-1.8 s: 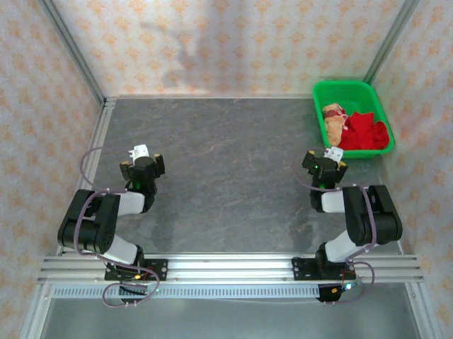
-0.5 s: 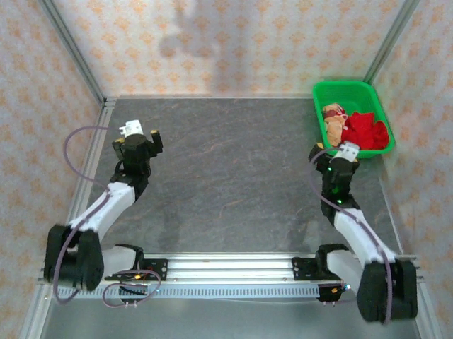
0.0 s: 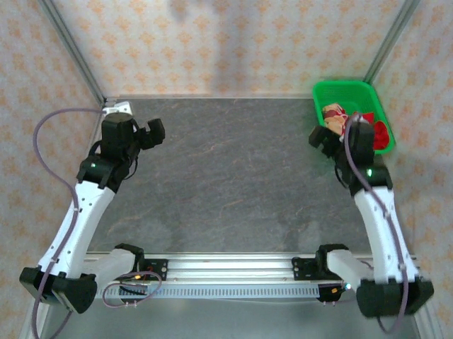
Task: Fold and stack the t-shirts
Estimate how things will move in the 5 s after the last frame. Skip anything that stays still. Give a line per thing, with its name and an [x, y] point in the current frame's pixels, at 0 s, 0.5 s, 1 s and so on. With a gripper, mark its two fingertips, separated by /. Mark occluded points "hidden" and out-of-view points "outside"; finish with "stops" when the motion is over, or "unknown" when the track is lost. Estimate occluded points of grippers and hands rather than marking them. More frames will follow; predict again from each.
red t-shirt with teddy bear print: [355, 129] [355, 129] [355, 129] [355, 129] [355, 129] [355, 129] [355, 129] [348, 120] [324, 82] [269, 91] [237, 147]
robot's left gripper: [127, 131]/[156, 123] [154, 125]/[182, 124] [175, 131]/[201, 141] [184, 132]/[211, 145] [183, 129]/[211, 140] [183, 129]/[212, 139] [166, 133]/[196, 140] [166, 133]/[196, 140] [177, 131]/[206, 139] [147, 113]/[180, 115] [144, 140]/[176, 142]
robot's right gripper: [318, 133]/[343, 147] [336, 108]/[353, 123] [334, 127]/[345, 136] [339, 135]/[339, 135] [350, 88]/[350, 88] [329, 123]/[340, 135] [331, 135]/[334, 137] [339, 116]/[339, 116] [327, 82]/[327, 82] [280, 29]/[280, 29] [264, 145]/[267, 150]

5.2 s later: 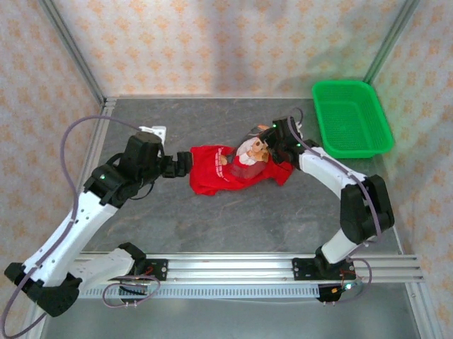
robot's left gripper: [158, 155]/[187, 156] [177, 190]/[194, 184] [191, 192]/[203, 185] [201, 194]/[210, 189] [204, 184]/[204, 184] [197, 178]/[197, 178] [197, 179]/[197, 179] [196, 179]/[196, 179] [186, 166]/[187, 165] [153, 82]/[153, 82] [155, 123]/[155, 123]
robot's right gripper: [264, 138]/[273, 150] [270, 151]/[288, 163] [280, 182]/[296, 194] [277, 182]/[287, 190] [287, 173]/[287, 173] [287, 172]/[295, 179] [274, 177]/[282, 182] [280, 181]/[280, 181] [293, 157]/[293, 157] [334, 52]/[334, 52] [318, 108]/[318, 108]

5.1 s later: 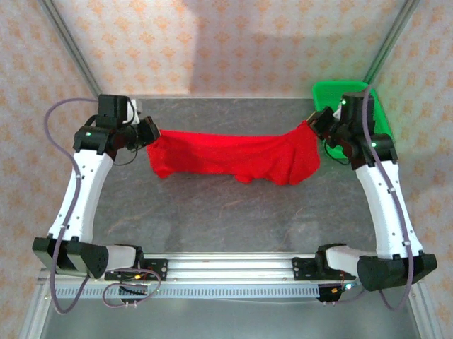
red t-shirt with teddy bear print: [238, 155] [236, 169] [235, 177] stops
robot's left gripper: [157, 133]/[157, 133] [165, 188]/[165, 188] [173, 188]/[179, 186] [162, 191]/[175, 182] [168, 213]/[176, 204] [169, 212]/[174, 204] [169, 211]/[174, 203] [175, 186]/[180, 180] [176, 182]/[176, 182] [164, 169]/[164, 168] [155, 162]/[155, 162]
robot's right gripper: [312, 120]/[312, 120] [306, 168]/[306, 168] [300, 174]/[300, 174] [298, 177]/[298, 177] [297, 177]/[297, 177] [296, 177]/[296, 177] [295, 177]/[295, 177] [295, 180]/[295, 180] [295, 182]/[295, 182] [298, 158]/[298, 158] [296, 149]/[296, 149]

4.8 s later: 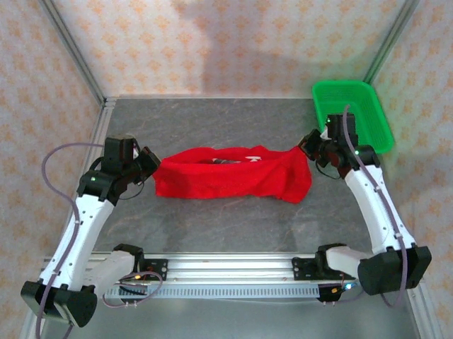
red t-shirt with teddy bear print: [234, 174] [232, 177] [234, 184] stops
robot's left gripper: [157, 161]/[157, 161] [155, 175]/[155, 175] [155, 197]/[155, 196] [156, 197]/[156, 197] [157, 195]/[157, 195] stops
robot's right gripper: [301, 145]/[301, 145] [258, 182]/[258, 182] [235, 217]/[244, 220] [270, 197]/[280, 207] [263, 190]/[269, 201] [265, 199]/[270, 211] [269, 204]/[273, 212] [273, 210]/[273, 210] [273, 198]/[276, 203] [273, 201]/[280, 206] [270, 199]/[277, 202]

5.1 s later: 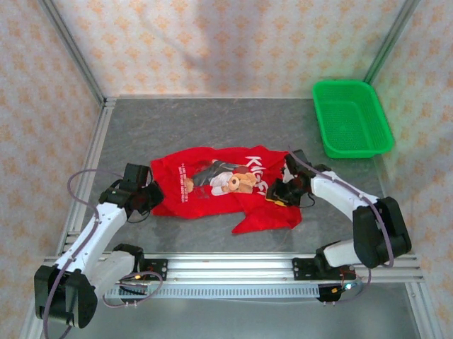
robot's right gripper: [268, 199]/[275, 201] [268, 202]/[275, 204] [268, 200]/[275, 202] [266, 199]/[273, 201] [264, 202]/[272, 203] [265, 203]/[273, 205] [264, 204]/[273, 205] [265, 206]/[268, 207] [272, 197]/[272, 197] [279, 201]/[280, 202] [279, 211]/[282, 212]

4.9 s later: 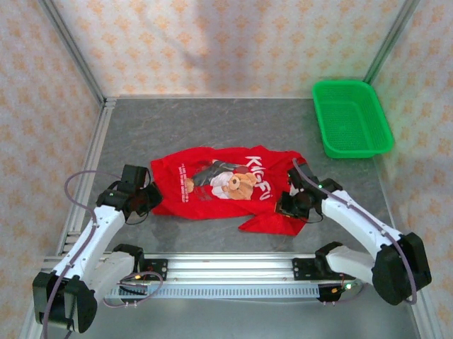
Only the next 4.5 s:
red t-shirt with teddy bear print: [235, 187] [235, 187] [231, 178] [216, 145] [203, 118] [209, 141] [214, 160] [209, 162] [205, 164] [202, 166]
robot's left gripper: [158, 198]/[158, 198] [158, 199]/[158, 199] [152, 177]/[153, 177] [123, 65]/[123, 65] [97, 40]/[97, 40] [60, 29]/[60, 29] [111, 46]/[111, 46] [147, 106]/[147, 106] [135, 108]/[135, 108] [130, 102]/[130, 102]
robot's right gripper: [279, 211]/[283, 212] [281, 211]/[281, 211] [291, 176]/[291, 176] [319, 47]/[319, 47] [335, 27]/[335, 27] [397, 29]/[397, 29] [329, 34]/[329, 34] [270, 91]/[270, 91] [260, 99]/[260, 99] [279, 92]/[279, 92]

